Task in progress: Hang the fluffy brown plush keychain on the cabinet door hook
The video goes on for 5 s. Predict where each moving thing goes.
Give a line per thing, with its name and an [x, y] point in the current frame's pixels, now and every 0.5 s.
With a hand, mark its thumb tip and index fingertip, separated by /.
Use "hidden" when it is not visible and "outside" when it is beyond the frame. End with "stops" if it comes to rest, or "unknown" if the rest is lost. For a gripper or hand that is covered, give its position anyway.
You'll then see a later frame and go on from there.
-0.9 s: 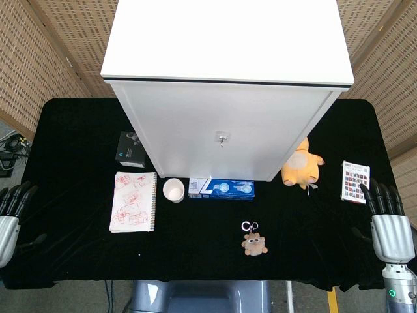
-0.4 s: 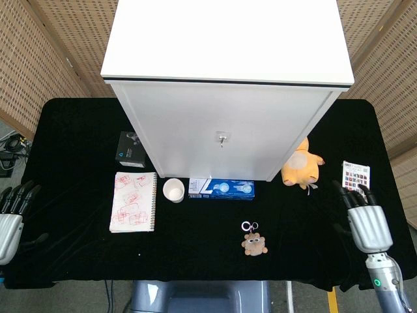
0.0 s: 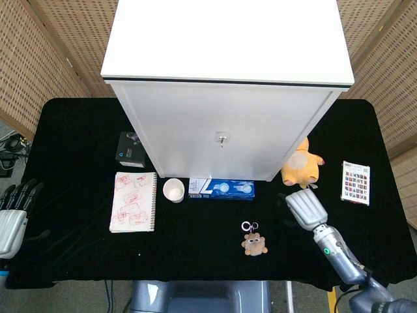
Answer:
fluffy brown plush keychain: [253, 241] [253, 241] [253, 241] [253, 241] [253, 241] [253, 241] [253, 241] [253, 240] [242, 224] [247, 210] [251, 190]
right robot hand: [284, 222]/[278, 195] [256, 224]/[253, 211] [250, 226]/[247, 216] [246, 227]/[243, 219] [246, 227]/[243, 220] [246, 226]/[244, 221] [246, 226]/[244, 221] [244, 224]/[242, 219] [241, 218]/[237, 210] [246, 204]/[241, 194] [251, 186]/[244, 173]

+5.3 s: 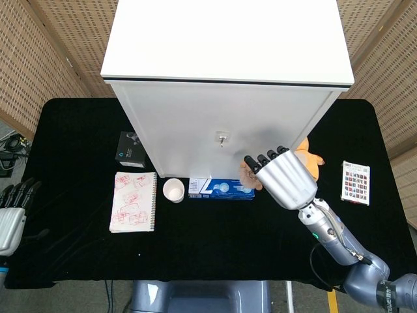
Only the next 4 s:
fluffy brown plush keychain: [252, 175] [226, 171] [223, 166] [221, 157] [222, 157] [218, 159] stops
right robot hand: [252, 172]/[246, 158] [225, 166]/[218, 155] [219, 159]/[212, 149] [217, 151]/[209, 142] [217, 147]/[210, 138] [218, 149]/[211, 139] [227, 160]/[223, 146] [309, 198]/[300, 175] [358, 224]/[357, 177]

